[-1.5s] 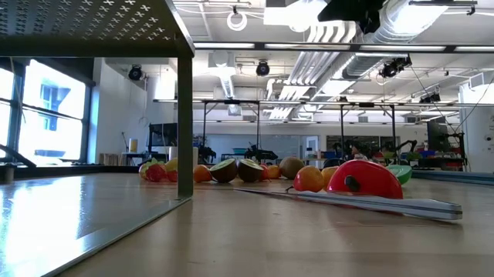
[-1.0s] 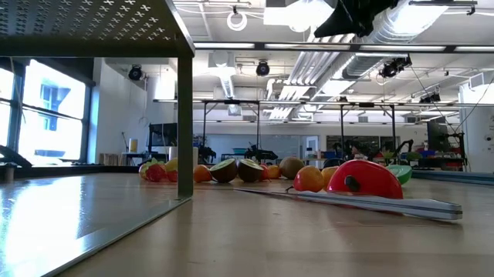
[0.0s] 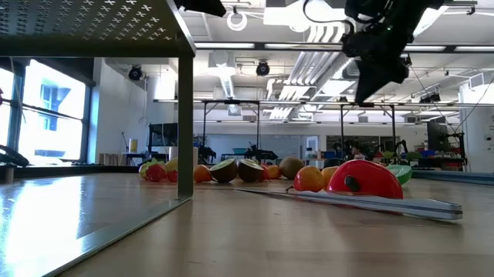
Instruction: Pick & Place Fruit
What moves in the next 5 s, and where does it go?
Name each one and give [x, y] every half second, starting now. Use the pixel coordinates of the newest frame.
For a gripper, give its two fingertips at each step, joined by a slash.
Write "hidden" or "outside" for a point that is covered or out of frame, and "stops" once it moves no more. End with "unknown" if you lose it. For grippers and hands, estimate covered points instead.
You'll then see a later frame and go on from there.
green lime half: [398, 175] [398, 175] [398, 175] [397, 174] [396, 172] [398, 172] [401, 170] [390, 141] hidden hidden hidden
robot's left gripper: [225, 11]/[226, 10] [226, 11]/[227, 10] [217, 19]/[218, 18] [213, 24]/[214, 23] [213, 25]/[214, 24] [212, 25]/[213, 24] [212, 25]/[213, 24] [214, 19]/[215, 18] outside outside outside
robot's right gripper: [358, 103]/[358, 103] [391, 114]/[391, 117] [400, 142]/[380, 143] [413, 174]/[392, 171] [402, 179]/[383, 176] [397, 178]/[390, 177] [393, 177]/[391, 176] [385, 145]/[383, 146] [333, 63]/[333, 65] outside outside

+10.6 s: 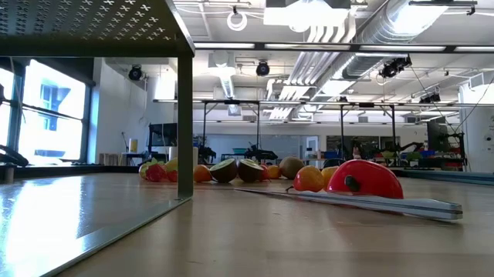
robot's right gripper: outside outside outside outside outside outside/[307, 1] [296, 6]/[299, 13] [296, 5]/[298, 12] [296, 5]/[298, 12] outside/[296, 6] outside/[296, 3]

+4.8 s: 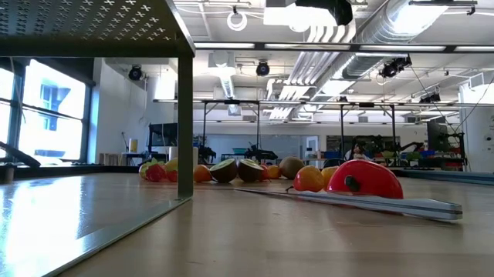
robot's right gripper: outside/[296, 3] outside/[296, 3] outside/[296, 5] [296, 1]/[297, 7] [306, 23]/[308, 29] [323, 66]/[327, 70] [333, 116]/[338, 118] [341, 153]/[346, 153] [333, 163]/[337, 162] [337, 163]/[340, 163] [337, 163]/[340, 163]

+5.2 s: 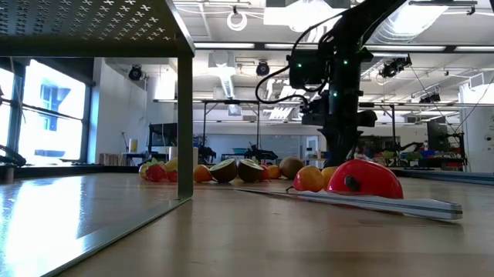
small red cherry: hidden hidden [326, 132] [297, 44] hidden hidden hidden hidden hidden hidden hidden
robot's right gripper: [337, 163]/[339, 163] [338, 162]/[338, 162] [319, 116]/[319, 116] [300, 29]/[300, 29] outside outside outside stops

